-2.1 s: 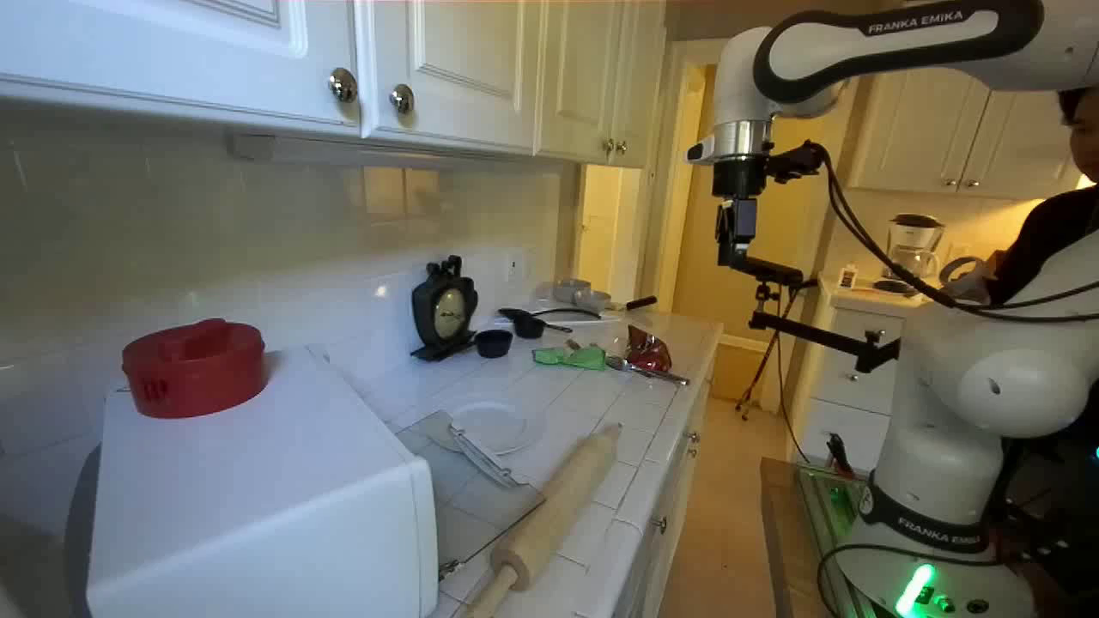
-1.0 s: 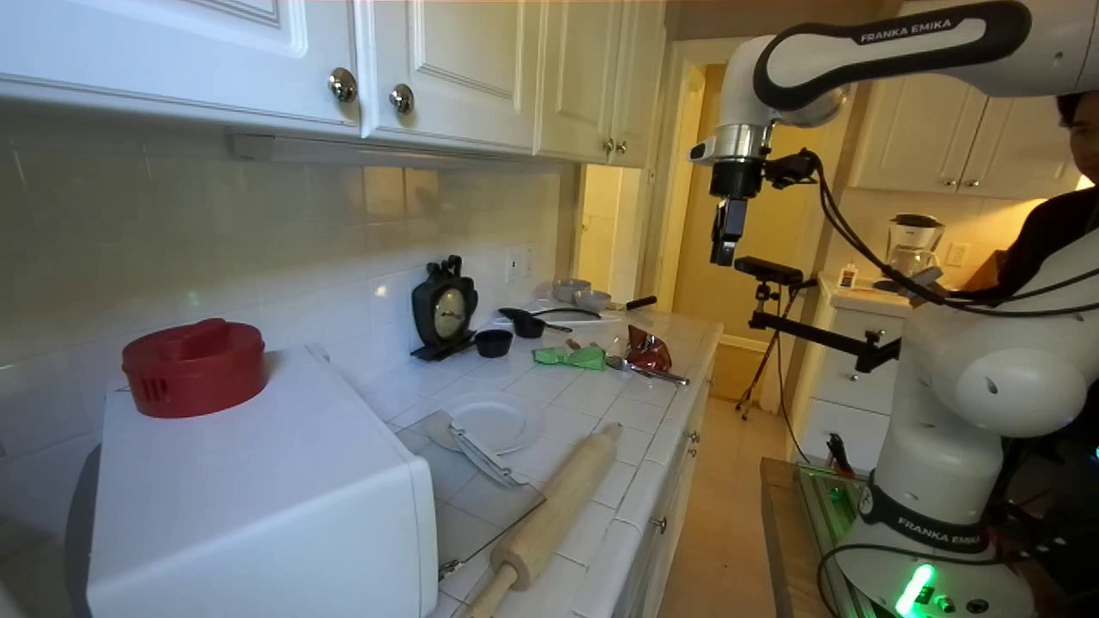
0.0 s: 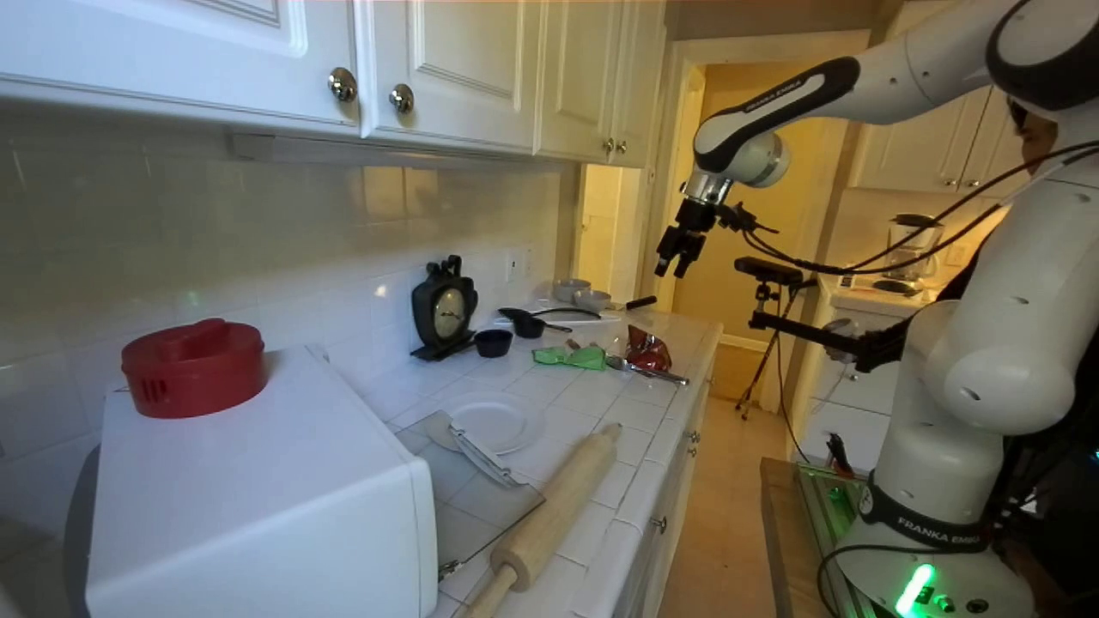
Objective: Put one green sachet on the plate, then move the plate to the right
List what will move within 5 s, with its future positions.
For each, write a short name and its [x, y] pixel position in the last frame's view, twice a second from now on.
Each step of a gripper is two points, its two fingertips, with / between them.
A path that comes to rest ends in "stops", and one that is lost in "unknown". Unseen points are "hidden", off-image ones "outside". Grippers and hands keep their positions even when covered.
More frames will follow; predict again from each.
gripper: [677, 278]/[659, 277] [656, 286]/[636, 286] [655, 285]/[636, 286] [648, 294]/[633, 299] [612, 312]/[600, 320] [598, 327]/[587, 336] [602, 343]/[592, 352] [593, 349]/[583, 358] [585, 354]/[580, 359] [580, 354]/[580, 354] [566, 337]/[566, 337]

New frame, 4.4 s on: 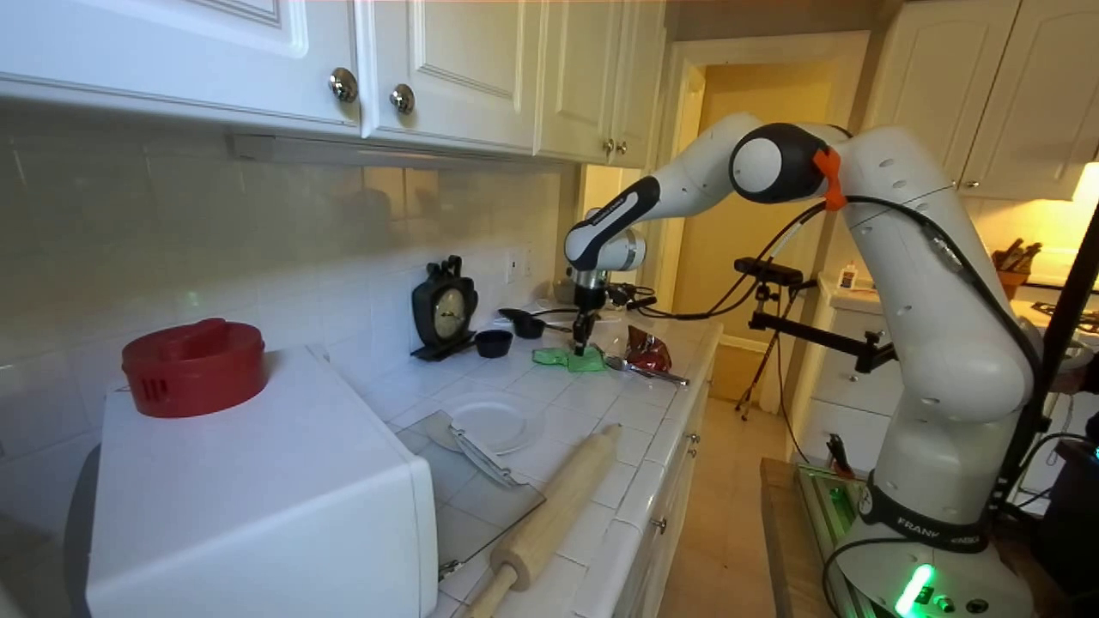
green sachet: [586, 359] [582, 354] [579, 349] [574, 345] [554, 348] [511, 361] [478, 376] stops
gripper: [581, 354]/[579, 355] [571, 342]/[571, 342] [565, 334]/[565, 334] [566, 335]/[566, 335] [548, 336]/[548, 336] [502, 354]/[502, 354] [469, 369]/[469, 369] [457, 381]/[457, 381] [475, 363]/[476, 364] [477, 353]/[477, 353] [465, 359]/[466, 359]

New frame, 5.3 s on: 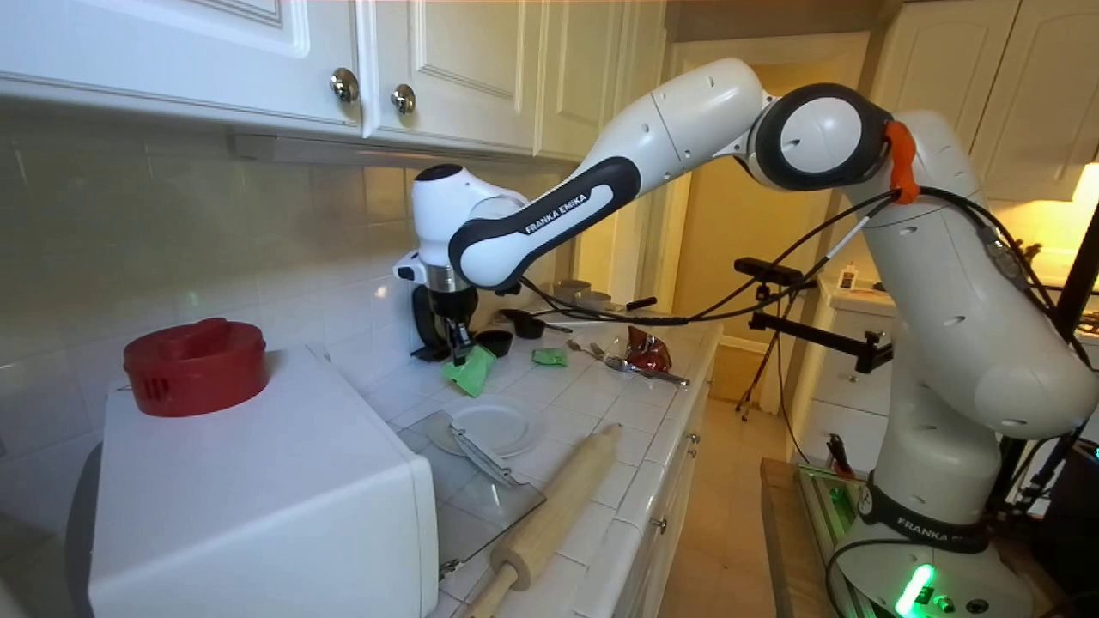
green sachet: [469, 371] [469, 387] [469, 402] [471, 417] [479, 425] [491, 425] [503, 424] stops
gripper: [460, 362]/[460, 362] [470, 386]/[470, 386] [465, 391]/[465, 392] [458, 407]/[458, 407] [468, 419]/[468, 419] [485, 413]/[485, 413] [494, 402]/[495, 415] [498, 384]/[500, 408] [506, 377]/[507, 400] [523, 375]/[520, 395] [515, 376]/[507, 393]

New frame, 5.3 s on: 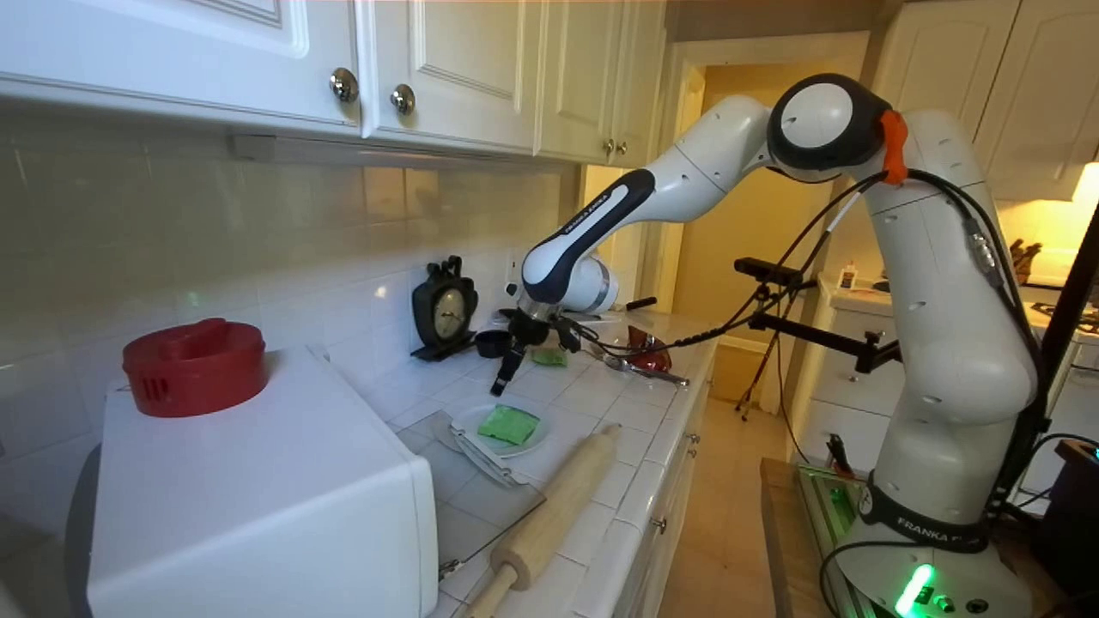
gripper: [502, 378]/[496, 393] [494, 384]/[490, 395] [509, 395]/[507, 406] [516, 390]/[513, 400] [511, 373]/[514, 375] [513, 376]/[521, 372] [529, 379]/[539, 367] [543, 368]/[549, 350] [535, 370]/[539, 351] [514, 383]/[518, 366] [494, 392]/[497, 382]

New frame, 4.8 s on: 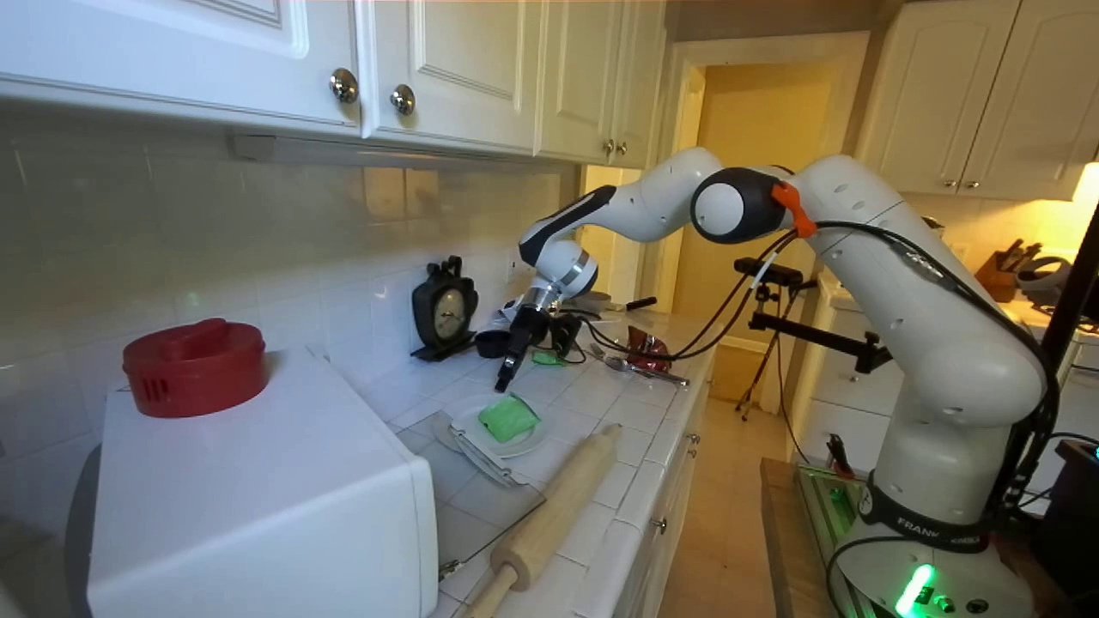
green sachet: [508, 417] [507, 418] [507, 419] [509, 417] [515, 412] [524, 405] [535, 398] [546, 395] [553, 394] stops
white plate: [498, 426] [497, 426] [496, 426] [496, 424] [502, 418] [509, 411] [519, 403] [531, 398] [539, 395] stops
gripper: [501, 389]/[504, 377] [490, 395]/[493, 385] [489, 397]/[490, 393] [490, 394]/[490, 393] [497, 390]/[498, 388] [510, 381]/[510, 380] [527, 377]/[527, 376] [542, 373]/[542, 371] [554, 370]/[554, 368] [557, 374]/[557, 363] [562, 376]/[560, 360]

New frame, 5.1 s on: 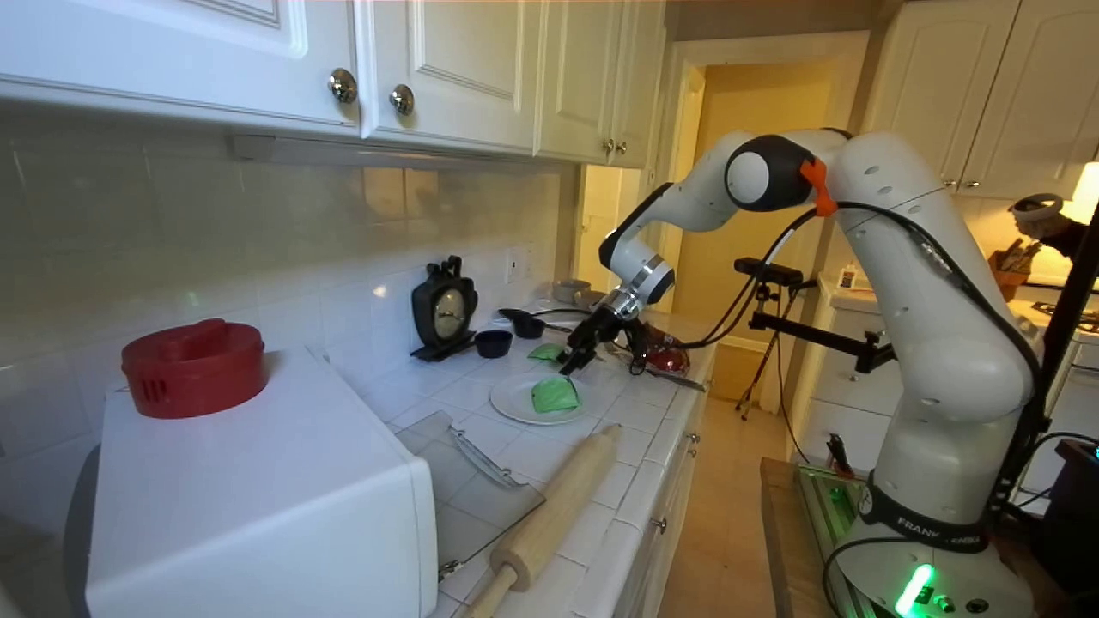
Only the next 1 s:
gripper: [563, 374]/[559, 362] [562, 367]/[555, 360] [592, 363]/[576, 362]

